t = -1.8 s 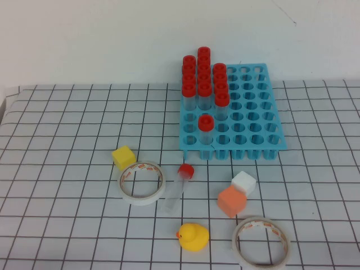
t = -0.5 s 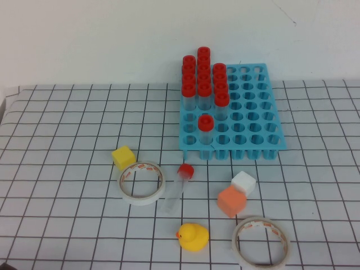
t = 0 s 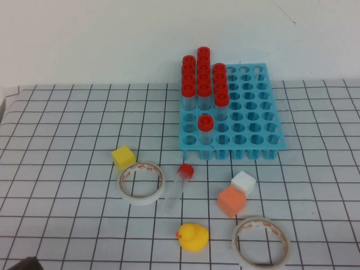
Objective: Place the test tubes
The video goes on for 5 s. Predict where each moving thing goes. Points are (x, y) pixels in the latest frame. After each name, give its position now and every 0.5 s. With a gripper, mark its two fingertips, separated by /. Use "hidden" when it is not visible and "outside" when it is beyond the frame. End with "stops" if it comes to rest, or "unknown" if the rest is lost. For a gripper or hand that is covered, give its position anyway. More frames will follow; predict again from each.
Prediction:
clear test tube with red cap: (177, 188) (177, 188) (177, 188) (177, 188) (177, 188) (178, 188) (182, 187) (186, 187) (180, 165) (142, 171) (151, 111)
left gripper: (36, 260)/(30, 258) (53, 214)/(49, 209) (129, 198)/(112, 185) (172, 194)/(149, 179) (188, 197)/(166, 185) (183, 198)/(167, 190) (183, 197)/(170, 189) (184, 196)/(174, 189) (174, 178)/(166, 169) (151, 202)/(129, 190) (169, 135)/(145, 129)

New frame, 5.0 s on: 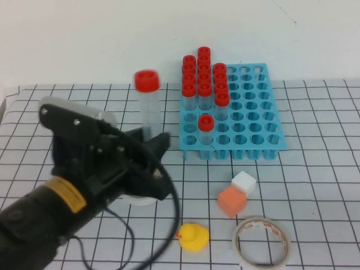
clear test tube with red cap: (151, 111) (209, 146) (251, 177) (256, 185) (256, 188) (257, 184) (280, 152) (307, 126) (309, 120) (307, 122) (305, 122)
left gripper: (169, 135)/(145, 129) (226, 172)/(203, 162) (266, 205)/(243, 191) (270, 215)/(247, 199) (270, 217)/(248, 201) (269, 220)/(248, 198) (214, 197)/(205, 180) (101, 174)/(96, 167) outside outside outside
right gripper: outside outside (293, 146)/(306, 110) (261, 167)/(273, 134) (239, 180)/(249, 154) (239, 173)/(247, 155) (260, 139)/(272, 124) (287, 110)/(302, 97) (289, 105)/(304, 92) (287, 107)/(301, 93) (285, 107)/(300, 93)

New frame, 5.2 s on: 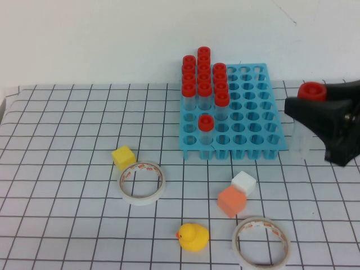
clear test tube with red cap: (304, 120) (315, 97) (260, 72) (244, 82) (237, 85) (238, 88) (237, 95) (237, 98) stops
right gripper: (285, 105)/(300, 92) (304, 82)/(316, 74) (249, 59)/(263, 56) (232, 72)/(246, 69) (226, 75)/(240, 71) (227, 79)/(241, 75) (227, 80)/(244, 75) (234, 49)/(252, 44) (264, 21)/(280, 15) (346, 73)/(353, 60) outside

